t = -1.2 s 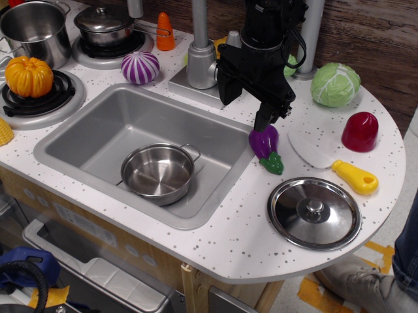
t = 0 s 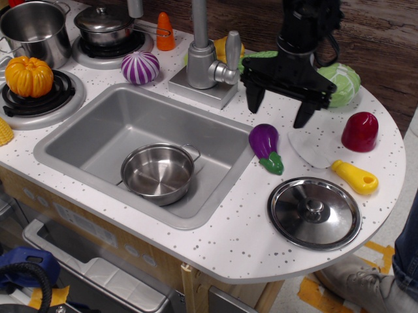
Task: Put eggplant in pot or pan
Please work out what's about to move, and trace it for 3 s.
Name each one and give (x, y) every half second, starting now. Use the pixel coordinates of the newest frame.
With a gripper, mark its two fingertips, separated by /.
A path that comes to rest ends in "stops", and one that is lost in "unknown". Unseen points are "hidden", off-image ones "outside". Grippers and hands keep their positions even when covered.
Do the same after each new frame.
purple toy eggplant: (266, 148) (266, 148) (266, 148) (263, 149) (259, 152) (214, 128) (166, 131)
black robot gripper: (253, 112)/(298, 127) (250, 124)/(295, 133) (242, 138)/(286, 145) (241, 146)/(282, 153) (238, 149)/(274, 155) (193, 125)/(229, 134) (147, 126)/(181, 136)

